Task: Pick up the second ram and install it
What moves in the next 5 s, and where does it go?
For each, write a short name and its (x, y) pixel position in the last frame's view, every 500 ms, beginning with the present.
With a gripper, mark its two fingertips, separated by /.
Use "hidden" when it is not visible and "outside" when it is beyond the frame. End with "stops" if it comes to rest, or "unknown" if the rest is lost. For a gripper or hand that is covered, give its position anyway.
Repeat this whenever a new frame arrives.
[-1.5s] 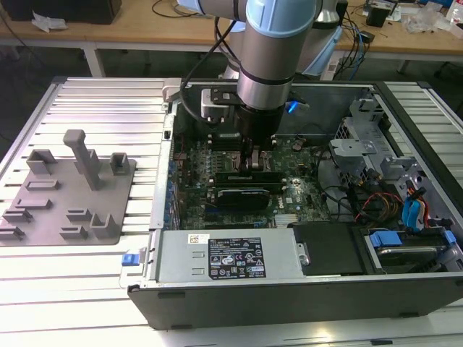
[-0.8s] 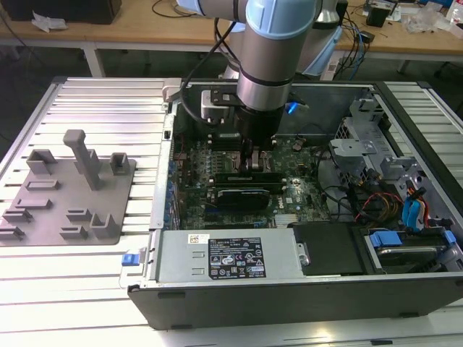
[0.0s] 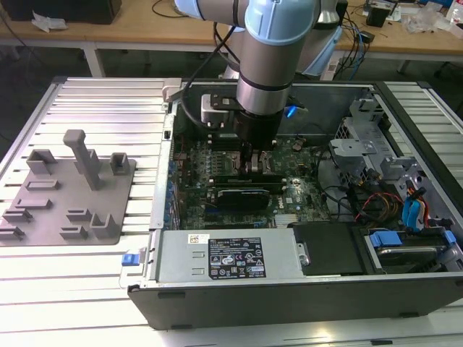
gripper: (238, 190)/(238, 190) (238, 191)/(238, 191) (238, 185)/(239, 190) (240, 178)/(240, 184) (241, 178)/(241, 184) (241, 180)/(241, 180) (243, 181)/(243, 181) (244, 181)/(244, 181) stops

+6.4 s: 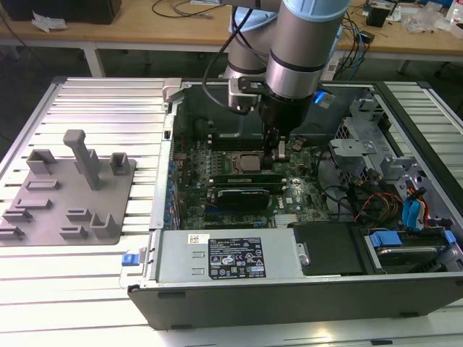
gripper: (259, 180)/(259, 180) (266, 180)/(266, 180) (272, 180)/(272, 180) (273, 181)/(273, 181) (272, 184)/(272, 184) (273, 185)/(273, 185) (272, 187)/(272, 187) (272, 186)/(272, 186) (274, 182)/(274, 182) (269, 182)/(269, 182) (250, 182)/(250, 182)

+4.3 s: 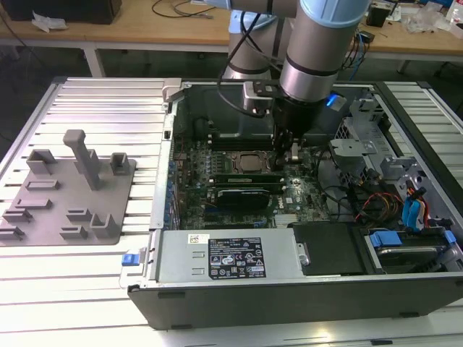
gripper: (272, 182)/(272, 182) (257, 182)/(257, 182) (242, 182)/(242, 182) (230, 182)/(230, 182) (229, 184)/(229, 184) (229, 186)/(229, 186) (228, 187)/(228, 187) (228, 188)/(228, 188) (229, 185)/(229, 185) (229, 182)/(229, 182) (233, 182)/(233, 182)

